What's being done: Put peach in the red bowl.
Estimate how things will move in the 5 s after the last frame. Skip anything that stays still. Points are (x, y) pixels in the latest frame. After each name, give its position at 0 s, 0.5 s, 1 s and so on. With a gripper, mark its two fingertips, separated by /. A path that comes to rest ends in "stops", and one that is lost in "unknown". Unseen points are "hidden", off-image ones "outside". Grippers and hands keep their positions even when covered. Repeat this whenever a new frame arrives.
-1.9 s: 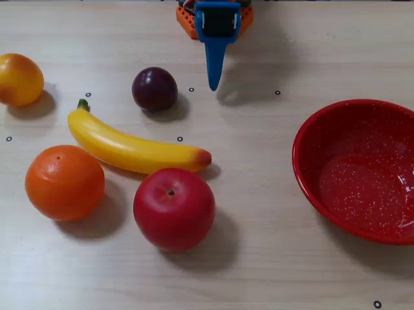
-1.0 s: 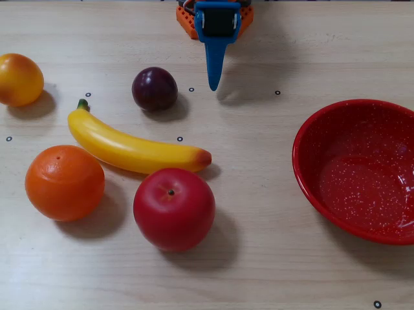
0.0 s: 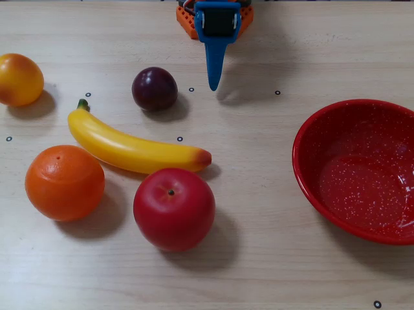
blue robot gripper: (214, 87)/(213, 90) (214, 87)/(213, 90) (202, 65)/(201, 63) (154, 22)/(151, 19) outside outside outside (26, 1)/(1, 0) (26, 13)/(2, 21) (26, 33)/(4, 56) (27, 53)/(6, 91)

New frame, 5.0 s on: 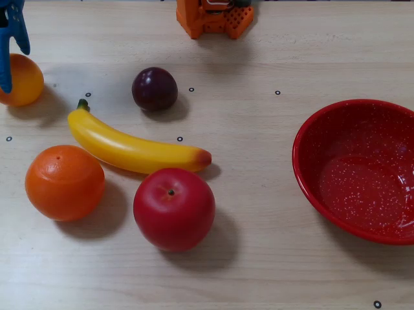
yellow-orange peach: (17, 79) (17, 79) (18, 78) (18, 78) (16, 78) (16, 79) (13, 63) (14, 29) (23, 0) (103, 61) (291, 67)
blue robot gripper: (27, 53)/(6, 91) (27, 62)/(6, 101) (27, 63)/(7, 107) (26, 63)/(7, 108) (23, 64)/(6, 107) (23, 64)/(5, 106) (22, 50)/(3, 89) (24, 21)/(1, 51) (34, 0)/(2, 21) (114, 43)/(100, 82) (267, 48)/(311, 87)

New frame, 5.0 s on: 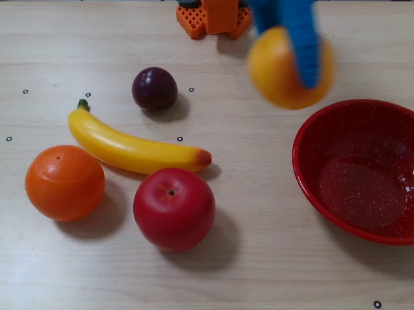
yellow-orange peach: (291, 67) (362, 65) (368, 108) (372, 153) (365, 168) (364, 191) (362, 197) (360, 198) stops
blue robot gripper: (267, 48)/(311, 87) (325, 54)/(396, 85) (334, 96)/(406, 133) (342, 141)/(412, 183) (334, 155)/(404, 198) (341, 160)/(409, 198) (307, 127)/(357, 153) (263, 84)/(290, 97) (219, 41)/(222, 41) (206, 42)/(205, 41) (203, 60)/(202, 59)

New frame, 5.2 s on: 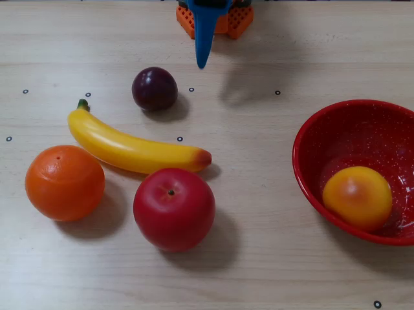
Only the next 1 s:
blue robot gripper: (202, 68)/(201, 67) (213, 89)/(212, 93) (213, 90)/(212, 94)

